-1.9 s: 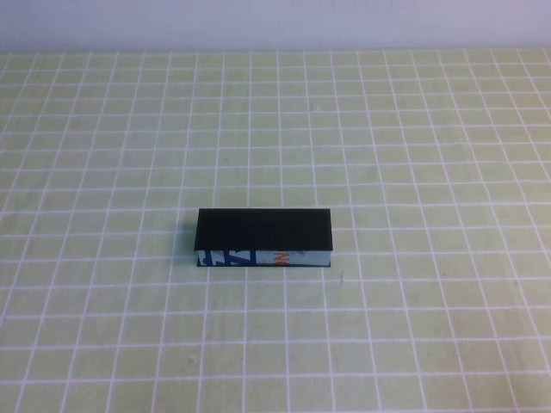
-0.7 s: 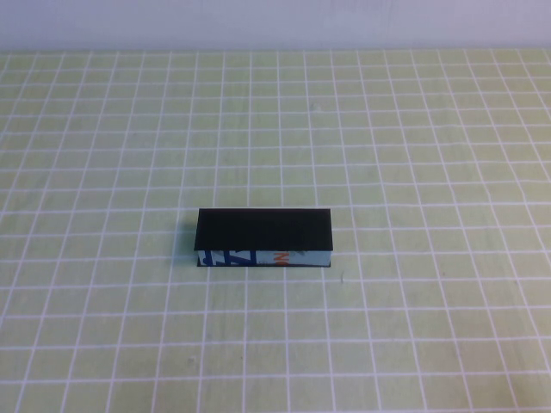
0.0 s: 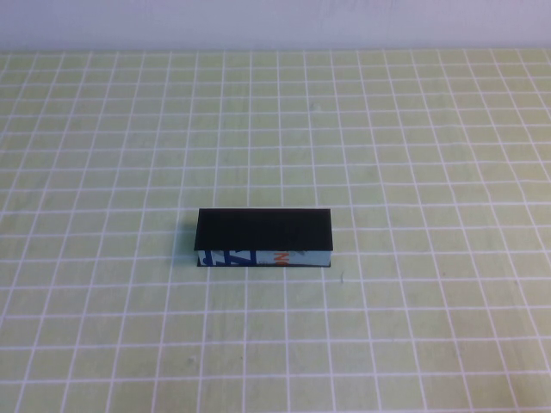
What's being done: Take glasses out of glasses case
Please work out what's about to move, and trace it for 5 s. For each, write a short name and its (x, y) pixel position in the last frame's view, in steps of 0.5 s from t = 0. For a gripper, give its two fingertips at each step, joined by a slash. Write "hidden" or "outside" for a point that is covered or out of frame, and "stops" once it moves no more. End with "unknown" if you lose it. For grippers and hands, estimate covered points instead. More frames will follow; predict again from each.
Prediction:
left gripper: outside outside outside outside outside (165, 157)/(165, 145) (229, 177)/(231, 167) (242, 193)/(245, 182) (241, 211)/(244, 200) (241, 214)/(245, 203) (238, 215)/(243, 204)

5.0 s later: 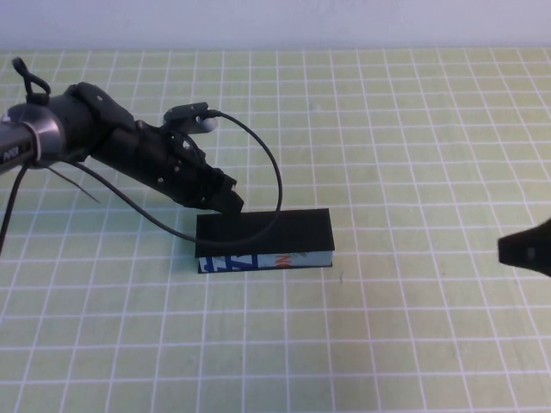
left gripper: (238, 215)/(243, 204) (236, 215)/(240, 204) (236, 215)/(240, 204) (236, 215)/(240, 204) (236, 215)/(240, 204) (236, 216)/(240, 205) (236, 216)/(240, 205) (235, 214)/(239, 203) (218, 203)/(221, 191) (209, 206)/(210, 194) (219, 238)/(220, 225)
right gripper: (499, 260)/(499, 242) (301, 262)/(305, 251) (269, 266)/(272, 255) (259, 265)/(262, 254) (253, 263)/(254, 252) (251, 261)/(252, 250) (250, 257)/(251, 246) (249, 255)/(251, 244) (257, 238)/(260, 228) (264, 225)/(267, 215) (264, 225)/(267, 215)

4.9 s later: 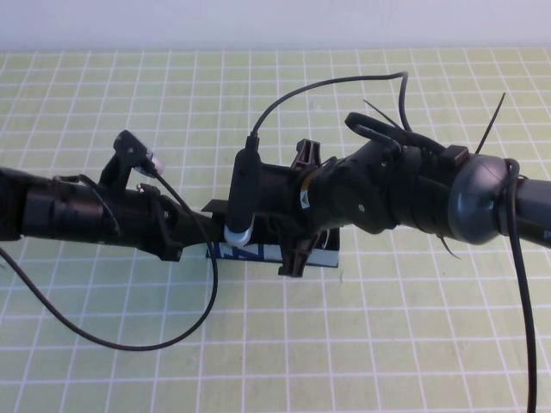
black glasses case with blue printed side: (272, 233) (271, 234) (271, 236) (271, 237) (275, 227) (278, 216) (278, 224) (278, 227) (280, 219) stops
left gripper: (218, 238)/(220, 226) (223, 235)/(224, 222) (223, 233)/(224, 221) (223, 232)/(224, 219) (223, 233)/(224, 220) (223, 234)/(224, 222) (223, 236)/(224, 224) (225, 238)/(225, 225) (225, 233)/(226, 220) (223, 216)/(224, 204) (221, 200)/(222, 188)
right gripper: (264, 225)/(267, 215) (263, 225)/(266, 215) (270, 245)/(272, 236) (275, 257)/(276, 247) (278, 232)/(275, 221) (282, 200)/(279, 190) (273, 199)/(270, 189) (269, 197)/(267, 187) (263, 198)/(263, 185) (260, 222)/(267, 202) (257, 245)/(270, 219)

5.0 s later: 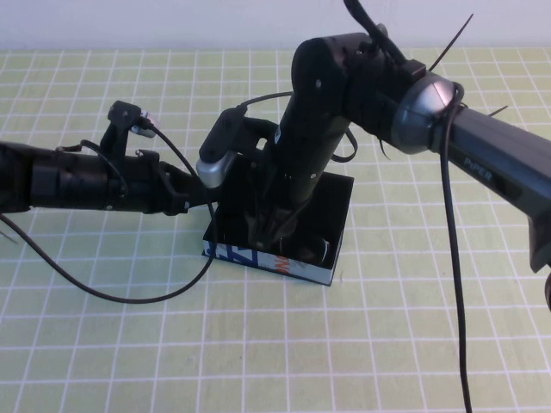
black-framed glasses: (278, 245) (278, 245) (278, 245) (279, 242) (279, 239) (279, 236) (278, 234) (278, 224) (306, 185) (375, 122) (441, 219)
left gripper: (221, 200)/(222, 188) (221, 200)/(222, 188) (220, 200)/(221, 188) (220, 200)/(221, 188) (220, 200)/(221, 188) (220, 200)/(221, 188) (220, 200)/(221, 188) (220, 196)/(221, 184) (216, 176)/(218, 162) (206, 139)/(208, 125) (204, 138)/(207, 123)
right gripper: (257, 245)/(270, 219) (264, 248)/(275, 223) (272, 251)/(279, 227) (275, 250)/(282, 230) (277, 247)/(281, 232) (277, 242)/(280, 232) (277, 239)/(278, 231) (275, 227)/(277, 220) (300, 186)/(302, 178) (364, 121)/(362, 112) (434, 211)/(432, 202)

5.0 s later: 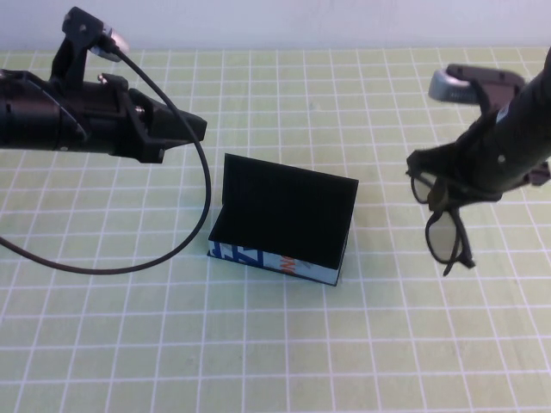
black-framed glasses: (441, 219) (415, 245) (410, 249) stops
left gripper: (204, 138)/(207, 123) (204, 138)/(207, 123) (203, 136)/(206, 121) (119, 181)/(119, 166) (34, 227)/(32, 211) outside outside outside outside outside outside
right gripper: (434, 211)/(432, 202) (410, 238)/(409, 230) (418, 231)/(409, 215) outside outside outside outside outside outside outside outside

